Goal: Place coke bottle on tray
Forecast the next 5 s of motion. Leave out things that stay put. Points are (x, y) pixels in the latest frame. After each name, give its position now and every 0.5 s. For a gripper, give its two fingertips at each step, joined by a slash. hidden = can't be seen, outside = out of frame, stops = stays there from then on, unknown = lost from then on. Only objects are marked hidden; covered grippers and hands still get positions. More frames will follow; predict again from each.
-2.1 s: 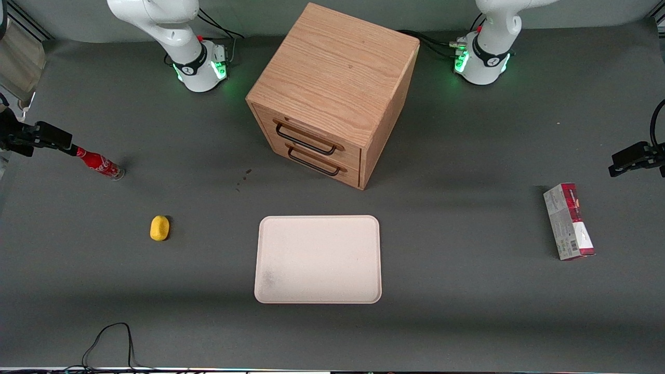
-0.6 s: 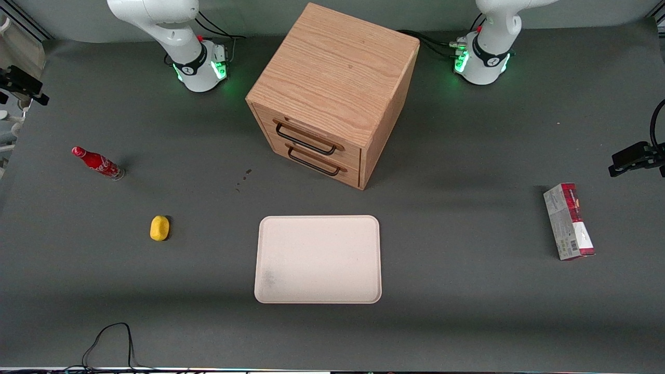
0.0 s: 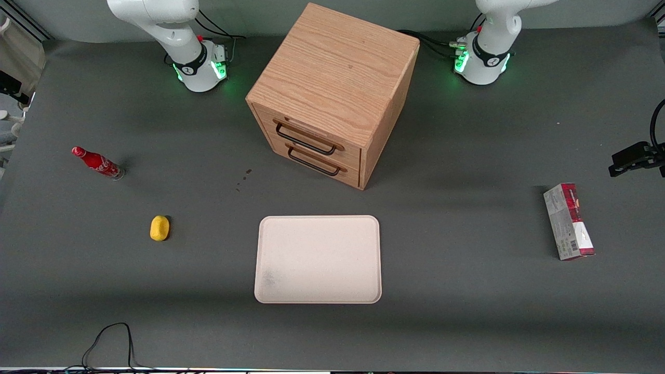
red coke bottle: (102, 165) (102, 165) (102, 165) (102, 165) (102, 165) (102, 165) (99, 164) (55, 156) (13, 131) (64, 159) (189, 211)
gripper: outside/(25, 102) (19, 131)/(52, 129) (55, 149)/(84, 148) (61, 152)/(90, 150) (62, 154)/(90, 152) (74, 154)/(90, 153) (78, 153)/(87, 152) (29, 148)/(41, 146) outside (18, 146)/(35, 139) (164, 205)/(177, 198)

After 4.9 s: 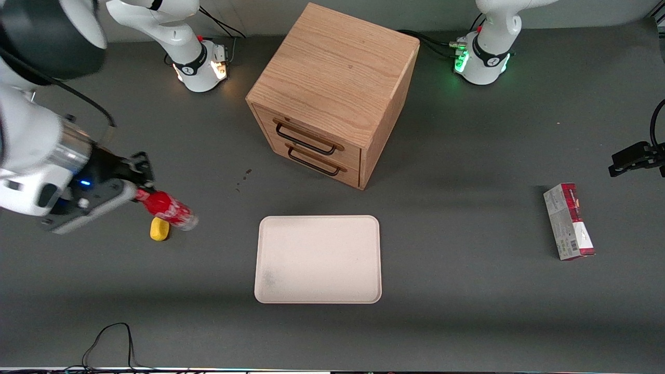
red coke bottle: (167, 209) (244, 217) (253, 237) (262, 256) (266, 266) stops
gripper: (133, 197)/(147, 189) (225, 205)/(237, 199) (237, 234)/(249, 229) (251, 257)/(262, 252) (250, 262)/(261, 257) (230, 257)/(261, 246) (182, 202)/(222, 190) (118, 171)/(163, 164) (63, 152)/(107, 153) (37, 150)/(79, 152) (38, 151)/(80, 153)

